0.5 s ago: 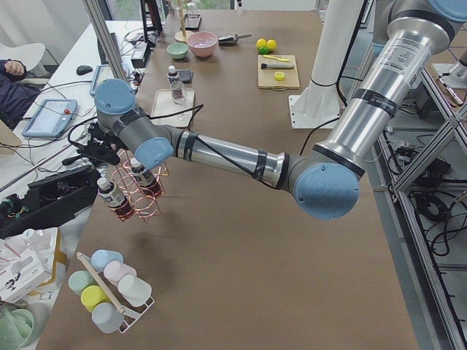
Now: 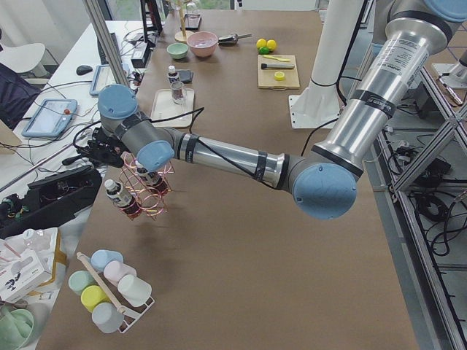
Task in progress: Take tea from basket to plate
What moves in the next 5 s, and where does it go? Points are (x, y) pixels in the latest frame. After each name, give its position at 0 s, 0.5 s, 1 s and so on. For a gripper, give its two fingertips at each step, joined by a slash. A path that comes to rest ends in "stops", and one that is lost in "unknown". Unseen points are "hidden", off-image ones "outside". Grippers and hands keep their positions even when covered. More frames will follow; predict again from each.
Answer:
tea bottle with white cap: (123, 199) (124, 202) (125, 205) (126, 208) stops
robot's left gripper: (121, 151)/(115, 149) (125, 157)/(118, 155) (127, 161)/(121, 159) (128, 162)/(122, 160) (129, 163)/(122, 161) (134, 164)/(119, 159) (138, 163)/(113, 154) (140, 152)/(114, 139) (172, 139)/(149, 120) (173, 164)/(164, 138) (184, 208)/(181, 182)

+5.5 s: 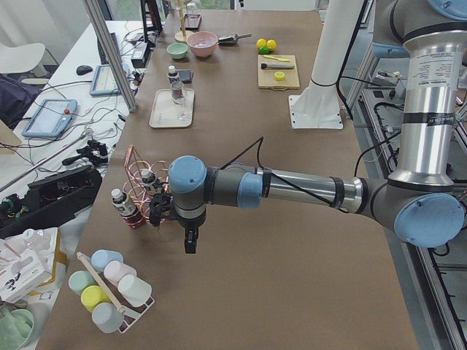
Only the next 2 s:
robot's left gripper: (192, 248)/(194, 221) (205, 263)/(207, 236) (210, 273)/(211, 245) stops

